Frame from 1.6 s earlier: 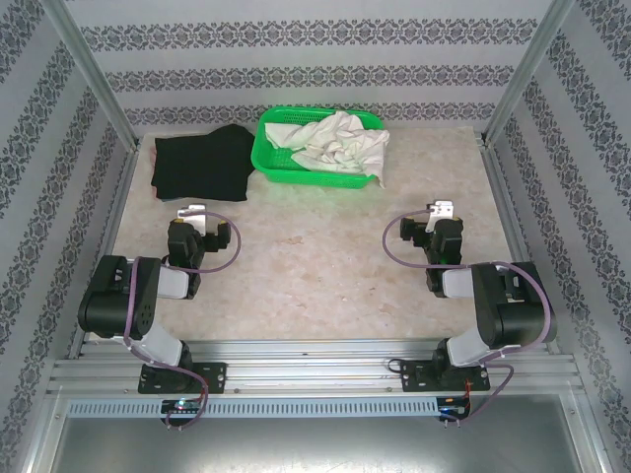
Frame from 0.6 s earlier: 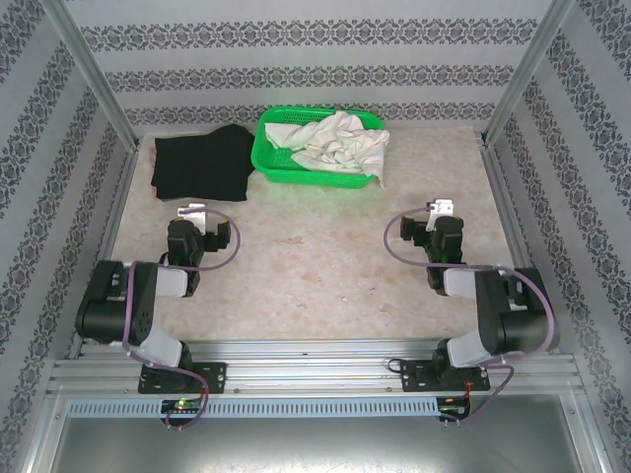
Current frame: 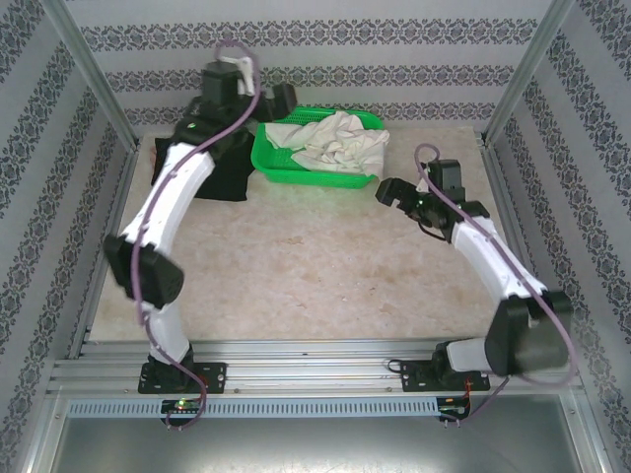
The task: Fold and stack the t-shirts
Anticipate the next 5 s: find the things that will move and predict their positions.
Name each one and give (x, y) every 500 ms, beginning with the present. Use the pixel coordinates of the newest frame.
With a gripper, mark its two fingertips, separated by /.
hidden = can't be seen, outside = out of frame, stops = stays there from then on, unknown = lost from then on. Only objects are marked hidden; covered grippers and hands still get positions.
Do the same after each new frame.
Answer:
white t-shirt: (333, 144) (333, 144) (333, 144) (331, 142) (360, 121) (353, 211) (275, 218) (271, 215) (277, 216) (284, 214) (292, 211)
green plastic basket: (318, 147) (318, 147) (318, 147) (314, 147) (313, 147) (313, 147) (313, 147) (313, 147) (323, 148) (376, 156) (429, 164)
left gripper: (246, 91)/(287, 91) (262, 126)/(293, 128) (277, 162)/(299, 166) (277, 170)/(299, 173) (270, 161)/(289, 164) (254, 145)/(277, 144) (228, 147)/(249, 150) (237, 177)/(257, 183) (251, 209)/(271, 214) (263, 212)/(283, 216) (276, 214)/(294, 218)
right gripper: (380, 193)/(408, 207) (379, 177)/(397, 190) (378, 162)/(385, 173) (381, 145)/(383, 149) (389, 13)/(390, 18) (321, 32)/(322, 38) (279, 85)/(281, 91) (286, 162)/(296, 171) (374, 151)/(397, 165) (408, 179)/(423, 189) (442, 208)/(449, 213)

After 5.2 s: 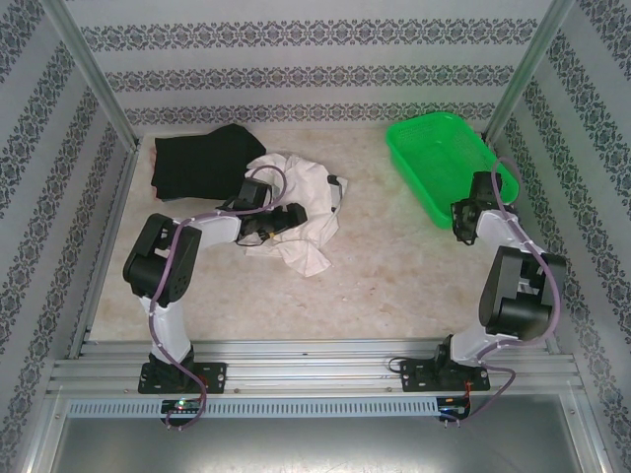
white t-shirt: (295, 210) (294, 211) (294, 212) (295, 210) (295, 208) (314, 212) (328, 214) (335, 212) (341, 211) (339, 214) (338, 217)
left gripper: (281, 215)/(299, 219) (277, 206)/(294, 213) (272, 198)/(290, 207) (279, 208)/(290, 214) (279, 216)/(282, 218) (276, 178)/(279, 180) (276, 155)/(284, 161) (281, 157)/(300, 169) (286, 158)/(311, 175) (289, 162)/(304, 173) (292, 165)/(297, 171)
right gripper: (456, 220)/(459, 223) (391, 226)/(406, 233) (327, 233)/(352, 242) (305, 267)/(321, 271) (314, 251)/(318, 253) (359, 169)/(361, 173) (378, 117)/(379, 122) (361, 111)/(361, 117) (345, 108)/(345, 114) (337, 116)/(337, 122) (328, 125)/(328, 130)

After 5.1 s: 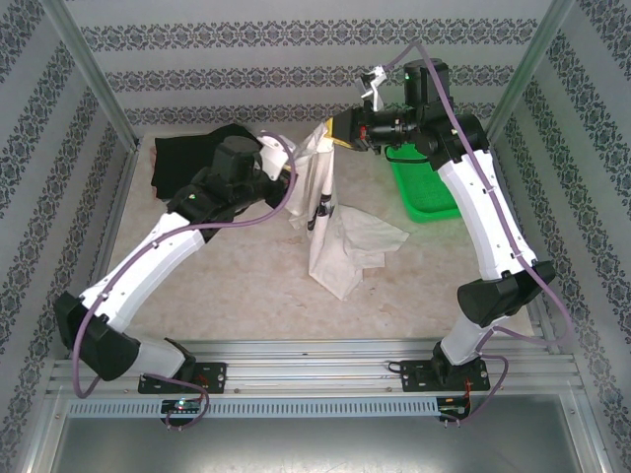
white t-shirt: (337, 218) (329, 191) (325, 190) (319, 223) (316, 250) (312, 253) (307, 253) stops
left gripper: (293, 166)/(296, 170) (286, 129)/(288, 133) (280, 102)/(283, 106) (252, 154)/(255, 158) (236, 235)/(238, 239) (229, 246)/(237, 253) (214, 222)/(232, 231) (203, 231)/(220, 239) (219, 236)/(208, 255) (221, 245)/(216, 252) (209, 216)/(209, 220)
right gripper: (326, 126)/(326, 132) (339, 91)/(340, 96) (351, 70)/(352, 76) (344, 121)/(360, 134) (353, 189)/(378, 201) (365, 215)/(386, 222) (370, 226)/(381, 228) (374, 218)/(378, 219) (375, 220)/(378, 221) (375, 221)/(379, 222) (377, 212)/(381, 214)

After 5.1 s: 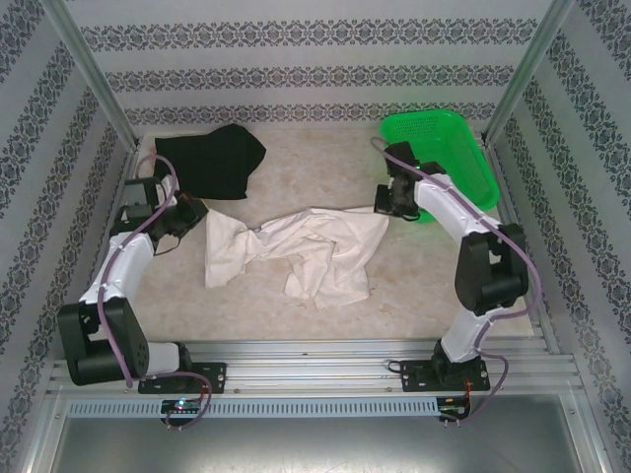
white t-shirt: (304, 249) (299, 224) (294, 198) (288, 207) (293, 250) (299, 258) (299, 262) (300, 266) (298, 260) (295, 247) (292, 238)
left gripper: (206, 208)/(207, 212) (152, 128)/(155, 132) (98, 48)/(102, 51) (61, 0)/(67, 0) (165, 94)/(168, 98) (185, 165)/(187, 169) (186, 183)/(188, 187) (186, 202)/(188, 205) (180, 180)/(182, 184) (173, 140)/(175, 144) (184, 133)/(186, 137)
right gripper: (378, 210)/(382, 212) (427, 150)/(431, 153) (477, 91)/(481, 94) (495, 64)/(499, 68) (417, 142)/(419, 146) (381, 159)/(383, 162) (383, 164)/(385, 167) (385, 168)/(387, 172) (383, 161)/(385, 165) (378, 148)/(380, 152) (378, 149)/(380, 153)

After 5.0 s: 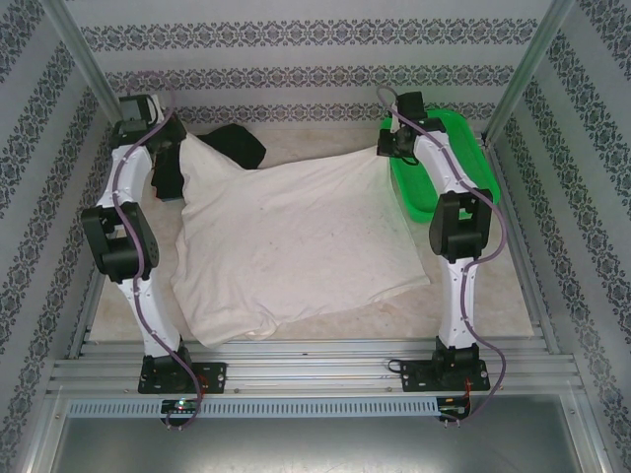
white t-shirt: (292, 238) (294, 246) (295, 256) (295, 259) (295, 260) (295, 260) (295, 260) (295, 260) (293, 260) (286, 257) (285, 256)
left gripper: (184, 133)/(186, 137) (177, 163)/(179, 167) (183, 219)/(185, 223) (188, 240)/(189, 244) (189, 249)/(191, 254) (184, 227)/(196, 238) (182, 196)/(196, 208) (200, 206)/(187, 219) (186, 205)/(184, 208) (188, 196)/(175, 206) (188, 192)/(168, 211)
right gripper: (378, 149)/(380, 153) (380, 156)/(382, 160) (385, 170)/(387, 174) (383, 180)/(385, 184) (383, 194)/(385, 198) (379, 184)/(388, 188) (367, 155)/(387, 158) (360, 179)/(387, 182) (358, 196)/(385, 196) (367, 211)/(392, 214) (366, 191)/(391, 199)

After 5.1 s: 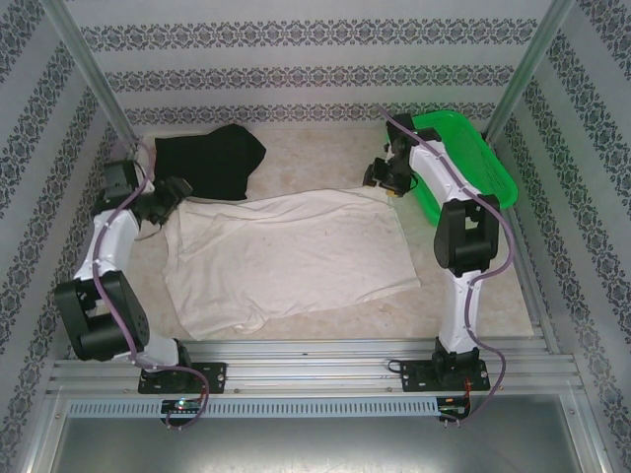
left gripper: (188, 191)/(167, 212) (198, 229)/(181, 251) (205, 228)/(187, 248) (222, 209)/(202, 219) (224, 212)/(219, 215) (228, 225)/(225, 227) (231, 239)/(230, 243) (233, 247)/(225, 255) (216, 227)/(198, 239) (194, 225)/(179, 238) (187, 226)/(180, 234)
right gripper: (366, 185)/(390, 194) (365, 201)/(387, 209) (361, 199)/(385, 207) (352, 201)/(382, 209) (336, 195)/(360, 200) (335, 191)/(358, 197) (338, 188)/(363, 195) (357, 200)/(385, 207) (369, 207)/(398, 215) (372, 211)/(400, 218) (376, 202)/(390, 206)

